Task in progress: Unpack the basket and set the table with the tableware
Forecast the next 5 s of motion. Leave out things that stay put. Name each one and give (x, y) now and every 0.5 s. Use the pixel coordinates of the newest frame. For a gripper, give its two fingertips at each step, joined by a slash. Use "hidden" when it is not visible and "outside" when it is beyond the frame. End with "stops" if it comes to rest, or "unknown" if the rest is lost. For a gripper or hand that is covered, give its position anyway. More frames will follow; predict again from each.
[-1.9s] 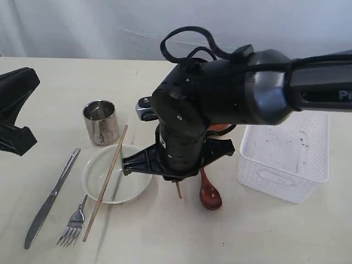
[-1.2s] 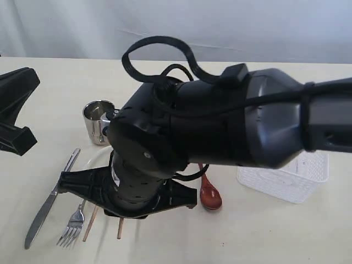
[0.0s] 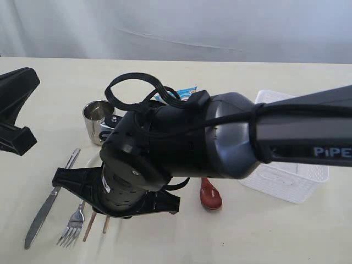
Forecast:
robot's right gripper: (112, 162)/(116, 162) (112, 161)/(115, 162) (112, 162)/(115, 163) (111, 163)/(114, 164) (100, 162)/(124, 167) (76, 142)/(106, 150) (107, 115)/(145, 116) (99, 120)/(133, 121) (101, 132)/(133, 134) (108, 132)/(126, 134) (114, 134)/(131, 135)

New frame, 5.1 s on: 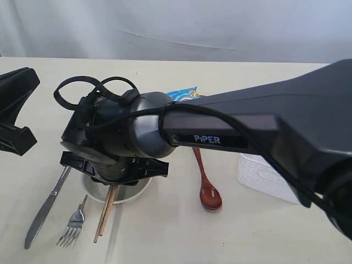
wooden chopstick: (117, 180) (118, 180) (121, 181) (131, 182) (141, 181) (129, 170) (129, 173) (130, 176) stops
wooden chopstick: (112, 184) (113, 184) (115, 184) (126, 185) (136, 185) (124, 175) (123, 178) (124, 182) stops
white bowl: (117, 174) (117, 174) (117, 174) (117, 174) (123, 175) (127, 176) stops
robot's right gripper: (114, 134)/(132, 135) (115, 134)/(131, 135) (119, 134)/(127, 135) (131, 137)/(139, 138) (147, 136)/(155, 136) (138, 125)/(146, 125) (126, 129)/(134, 130) (129, 131)/(138, 131) (122, 131)/(145, 132) (136, 81)/(166, 82) outside

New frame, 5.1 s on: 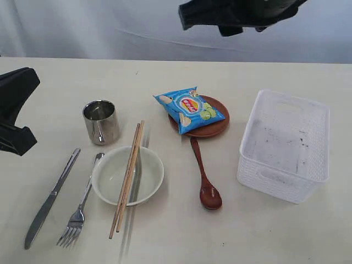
white plastic basket: (284, 146) (284, 146) (284, 146) (284, 146) (284, 146) (283, 145) (278, 140) (274, 131) (284, 134) (288, 136) (288, 136)
robot's right gripper: outside (235, 17)/(242, 14) (227, 26)/(232, 23) (213, 83)/(217, 81) (196, 99)/(200, 98) (188, 108)/(210, 105) (187, 116)/(203, 113) (186, 116)/(202, 112) (181, 95)/(198, 93) (183, 112)/(199, 108) (188, 119)/(198, 117)

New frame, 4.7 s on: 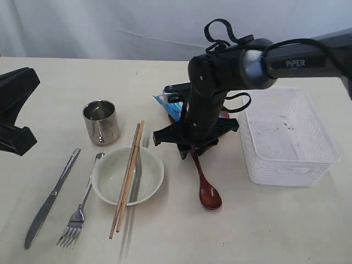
red-brown wooden spoon: (203, 175) (202, 176) (196, 182) (183, 190) stops
brown round plate: (199, 117) (199, 117) (199, 117) (199, 117) (199, 117) (199, 117) (199, 117) (199, 117) (199, 117) (194, 120) (191, 123)
blue bag of chips: (189, 109) (189, 109) (189, 109) (189, 109) (189, 109) (189, 109) (189, 109) (189, 109) (189, 109) (184, 114) (180, 117)
robot's right gripper: (184, 115)/(200, 111) (190, 119)/(197, 118) (183, 125)/(191, 125) (177, 131)/(185, 131) (179, 128)/(187, 128) (178, 127)/(190, 128) (173, 104)/(194, 103) (241, 28)/(241, 28) (223, 40)/(223, 40) (217, 61)/(217, 61) (204, 28)/(204, 28)

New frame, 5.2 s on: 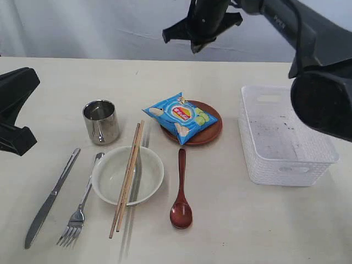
robot's left gripper: (14, 25)/(14, 25) (14, 25)/(14, 25) (14, 25)/(14, 25) (14, 25)/(14, 25) (14, 25)/(14, 25) (14, 25)/(14, 25) (14, 25)/(14, 25) outside outside stops
robot's right gripper: (195, 3)/(195, 3) (213, 31)/(213, 31) (298, 117)/(298, 117) (322, 115)/(322, 115) outside outside stops

